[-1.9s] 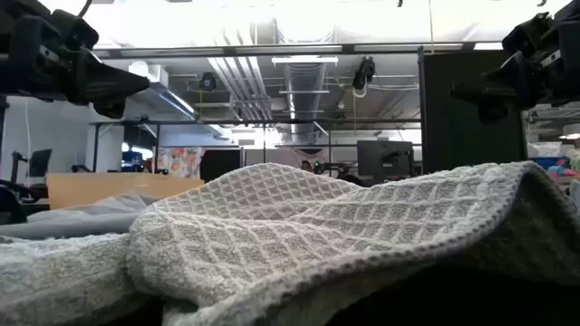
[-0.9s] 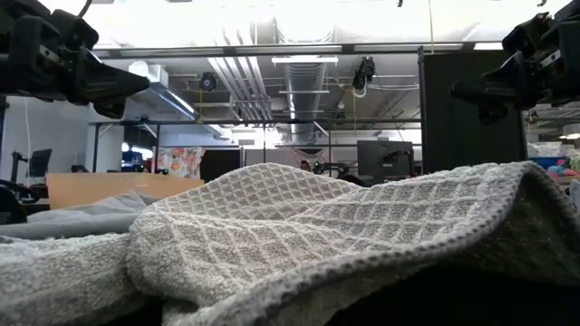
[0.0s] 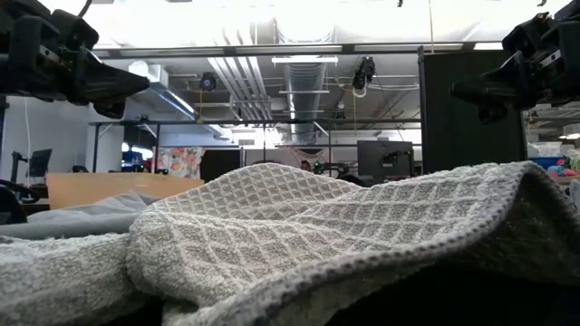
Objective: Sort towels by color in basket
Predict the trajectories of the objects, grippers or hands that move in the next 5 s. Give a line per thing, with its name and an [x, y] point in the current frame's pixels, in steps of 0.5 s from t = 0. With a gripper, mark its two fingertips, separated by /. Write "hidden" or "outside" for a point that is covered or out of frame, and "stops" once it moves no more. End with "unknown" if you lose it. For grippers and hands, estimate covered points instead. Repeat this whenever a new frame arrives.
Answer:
left gripper: [149, 82]/[149, 84] [151, 68]/[151, 70] [154, 54]/[154, 56] [157, 56]/[157, 58] [160, 62]/[160, 64] [162, 68]/[162, 70] [171, 74]/[171, 76] [172, 76]/[172, 78] [173, 81]/[173, 82] [174, 83]/[174, 84] [176, 85]/[176, 87]
right gripper: [451, 90]/[451, 91] [447, 90]/[447, 92] [442, 90]/[442, 92] [420, 95]/[420, 97] [392, 101]/[393, 102] [365, 107]/[366, 108] [321, 139]/[324, 140] [289, 172]/[299, 172] [286, 197]/[303, 195] outside outside

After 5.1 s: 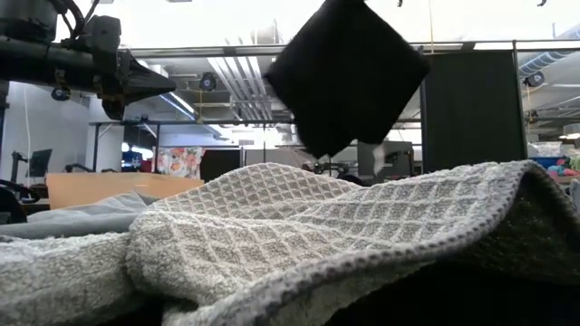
black towel: [346, 78] [403, 86] [431, 113] [443, 136] [444, 153] [446, 170] [447, 171] [445, 177] hidden hidden hidden
right gripper: outside outside [417, 67]/[420, 68] [425, 97]/[428, 98] [429, 121]/[433, 122] [433, 146]/[437, 146] [427, 150]/[430, 150] [423, 159]/[427, 159] [425, 169]/[445, 171] [425, 169]/[446, 171] [424, 166]/[441, 168]

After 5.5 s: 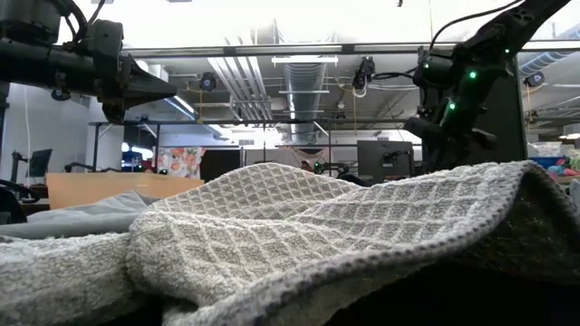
left gripper: [177, 90]/[177, 91] [177, 90]/[177, 91] [177, 90]/[177, 91] [177, 90]/[177, 91] [177, 90]/[177, 91] [179, 87]/[179, 89] [198, 65]/[198, 67] [239, 48]/[239, 51] [279, 32]/[279, 34] [309, 35]/[311, 36] [296, 117]/[309, 111]
right gripper: [423, 163]/[436, 166] [423, 153]/[427, 154] [422, 189]/[426, 189] [422, 196]/[426, 196] [422, 188]/[426, 188] [417, 145]/[420, 146] [395, 120]/[398, 120] [418, 103]/[421, 105] [442, 87]/[445, 89] [465, 76]/[473, 76] [488, 83]/[520, 74]

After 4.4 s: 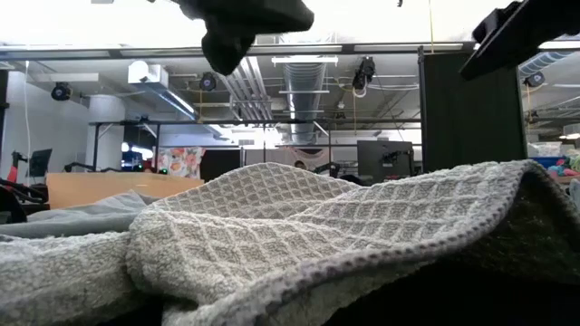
light gray waffle-textured towel: [288, 241] [288, 241] [288, 241] [288, 241] [282, 227] [252, 168] [295, 92] [245, 76] [211, 94] [178, 112] [152, 129]
left gripper: [312, 18]/[312, 21] [299, 101]/[310, 96] [299, 173]/[297, 163] [306, 205]/[287, 191] [294, 188]/[289, 183] [280, 67]/[276, 65] outside outside outside outside [150, 73]/[148, 72]
right gripper: [460, 74]/[464, 77] [483, 82]/[510, 74] [501, 88]/[547, 72] [499, 91]/[542, 76] [496, 97]/[538, 84] [485, 95]/[518, 87] [478, 91]/[507, 83] [478, 91]/[507, 83] [450, 98]/[469, 94] [422, 105]/[431, 105] [398, 111]/[400, 113]

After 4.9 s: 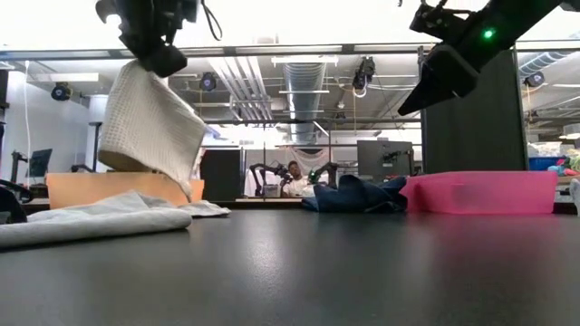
light gray waffle-textured towel: [151, 127] [154, 137] [157, 146] [146, 157] [129, 169] [125, 180] [124, 182] [122, 185] stops
left gripper: [149, 70]/[146, 69] [158, 85]/[155, 84] [167, 101]/[165, 100] [158, 117]/[156, 116] [143, 138]/[140, 137] [147, 168]/[145, 167] [145, 172]/[143, 171] [138, 180]/[135, 179] [130, 189]/[121, 187] [134, 187]/[117, 184] [144, 175]/[131, 173]

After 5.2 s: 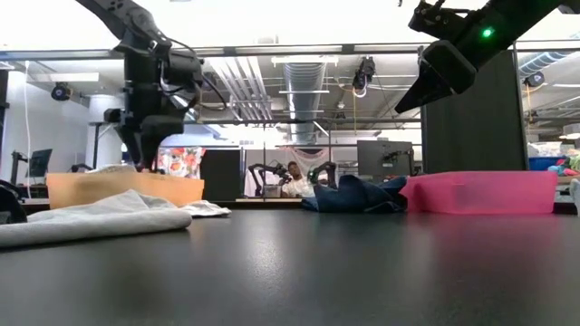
left gripper: [150, 169]/[139, 168] [143, 170]/[140, 169] [132, 188]/[129, 187] [137, 189]/[134, 188] [150, 174]/[147, 173] [171, 145]/[168, 144] [174, 128]/[171, 127] [171, 115]/[168, 115] [176, 101]/[173, 101] [167, 104]/[164, 104] [107, 113]/[105, 113]
right gripper: [395, 110]/[397, 111] [395, 110]/[397, 111] [395, 110]/[397, 112] [395, 110]/[397, 112] [395, 110]/[397, 112] [398, 116]/[400, 117] [399, 104]/[401, 106] [400, 89]/[402, 90] [413, 74]/[415, 75] [457, 96]/[459, 99] [449, 96]/[452, 99]

